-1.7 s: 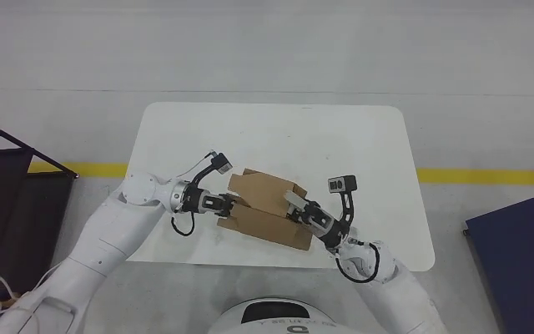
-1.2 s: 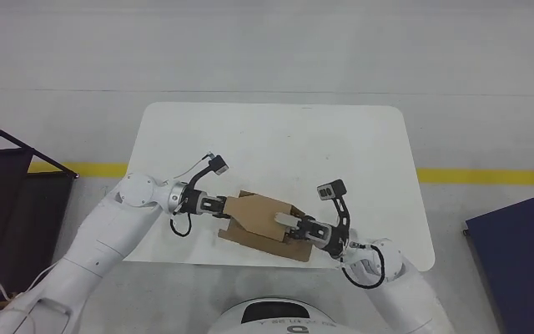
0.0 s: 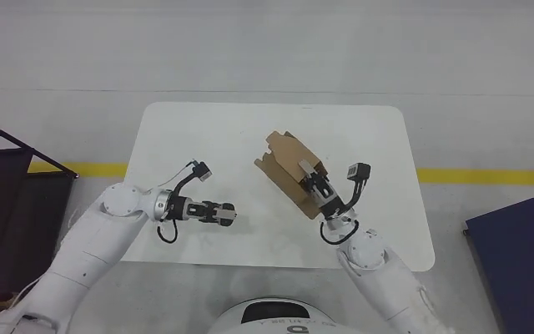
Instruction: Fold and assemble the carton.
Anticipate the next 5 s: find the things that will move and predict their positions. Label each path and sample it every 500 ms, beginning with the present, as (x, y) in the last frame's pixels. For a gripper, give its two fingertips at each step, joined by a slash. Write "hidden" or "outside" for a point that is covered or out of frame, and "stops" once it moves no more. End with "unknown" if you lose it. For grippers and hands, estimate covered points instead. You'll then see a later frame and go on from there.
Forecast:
brown cardboard carton: (292, 173) (282, 182) (274, 186) (271, 188) (276, 192) (275, 193) (274, 196) (274, 200) (270, 211) (263, 217) (263, 214)
robot's left gripper: (236, 215)/(235, 216) (259, 208)/(264, 208) (262, 205)/(266, 203) (259, 202)/(263, 196) (257, 203)/(259, 197) (254, 216)/(257, 212) (264, 210)/(271, 202) (233, 211)/(227, 196) (237, 213)/(234, 203) (247, 214)/(247, 208) (250, 217)/(249, 213)
robot's right gripper: (301, 159)/(301, 159) (293, 165)/(293, 165) (282, 174)/(282, 174) (272, 187)/(272, 187) (275, 189)/(275, 189) (281, 179)/(281, 179) (280, 182)/(279, 182) (282, 188)/(282, 188) (273, 200)/(273, 200) (265, 207)/(265, 207) (266, 201)/(266, 201)

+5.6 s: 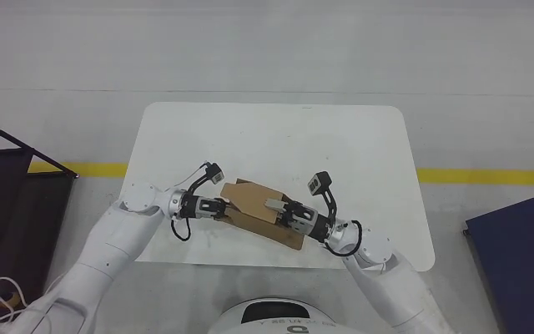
robot's left gripper: (247, 213)/(247, 213) (246, 214)/(246, 214) (247, 216)/(247, 214) (251, 216)/(249, 213) (245, 214)/(242, 211) (246, 216)/(245, 216) (239, 211)/(239, 211) (237, 209)/(237, 209) (225, 213)/(225, 213) (231, 207)/(231, 206) (241, 205)/(241, 205)
robot's right gripper: (265, 200)/(265, 200) (265, 202)/(265, 203) (263, 204)/(263, 204) (266, 203)/(266, 203) (265, 208)/(265, 208) (265, 207)/(265, 207) (267, 202)/(264, 207) (266, 205)/(265, 206) (276, 196)/(276, 196) (272, 201)/(272, 201) (269, 204)/(269, 204)

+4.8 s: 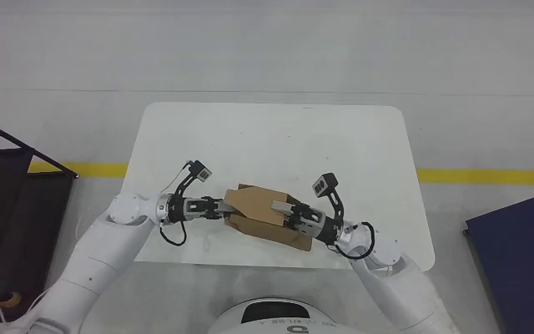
robot's left gripper: (239, 207)/(238, 207) (245, 207)/(245, 207) (243, 205)/(241, 204) (229, 214)/(222, 208) (240, 207)/(236, 196) (246, 204)/(241, 194) (243, 203)/(239, 198) (245, 203)/(242, 199) (248, 204)/(252, 202) (233, 204)/(236, 202) (226, 211)/(225, 216)

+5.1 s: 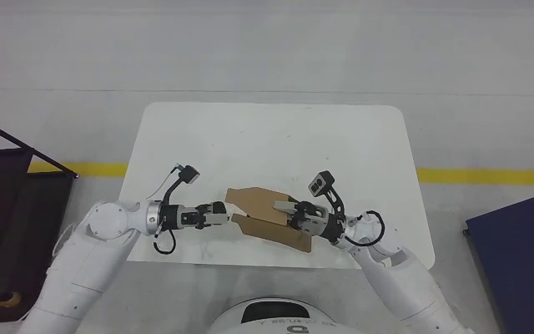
robot's left gripper: (227, 212)/(225, 220) (232, 214)/(236, 220) (236, 211)/(245, 215) (238, 210)/(249, 214) (225, 218)/(235, 222) (216, 217)/(225, 218) (214, 218)/(182, 201) (230, 205)/(192, 167) (232, 194)/(197, 162) (244, 199)/(229, 181) (250, 209)/(239, 192)
robot's right gripper: (273, 203)/(272, 203) (272, 205)/(271, 205) (271, 206)/(271, 206) (271, 204)/(271, 204) (272, 202)/(272, 203) (274, 200)/(274, 200) (272, 197)/(272, 197) stops

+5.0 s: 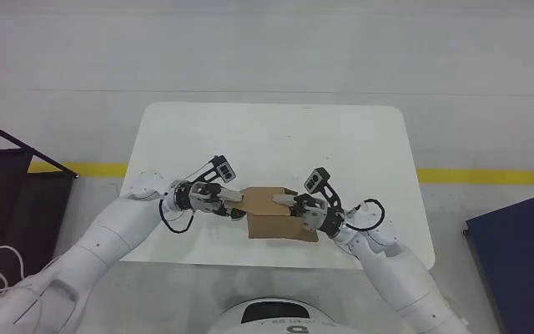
brown cardboard carton: (272, 214) (272, 212) (272, 213) (275, 216) (273, 218) (274, 218) (272, 217) (270, 216) (281, 207) (287, 189) (294, 190)
robot's left gripper: (250, 209)/(239, 192) (243, 227)/(238, 210) (243, 224)/(240, 210) (247, 224)/(246, 211) (250, 225)/(249, 211) (251, 225)/(251, 211) (254, 222)/(254, 209) (241, 220)/(236, 194) (215, 213)/(194, 179) (213, 212)/(189, 177) (213, 212)/(189, 177)
robot's right gripper: (272, 196)/(272, 196) (273, 193)/(273, 194) (270, 196)/(270, 196) (268, 200)/(267, 200) (266, 201)/(266, 201) (265, 201)/(265, 201) (264, 202)/(264, 202) (265, 202)/(265, 202) (280, 184)/(280, 185) (273, 173)/(273, 173) (287, 197)/(287, 197)

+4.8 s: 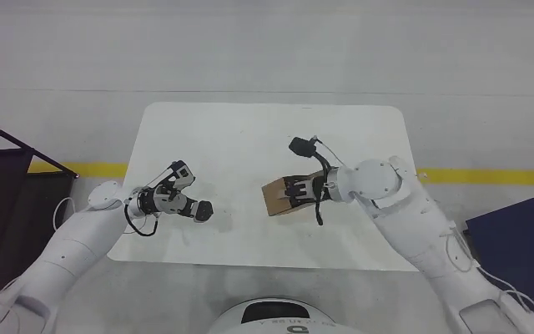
brown cardboard carton: (293, 194) (296, 185) (297, 182) (296, 182) (296, 182) (294, 179) (287, 167) stops
robot's right gripper: (276, 194)/(276, 194) (286, 191)/(286, 190) (264, 182)/(299, 164) (306, 162)/(346, 158) (298, 177)/(339, 168) (288, 185)/(311, 189) (281, 149)/(304, 154) (308, 168)/(337, 157) (311, 168)/(330, 171) (302, 173)/(316, 178) (298, 171)/(309, 176)

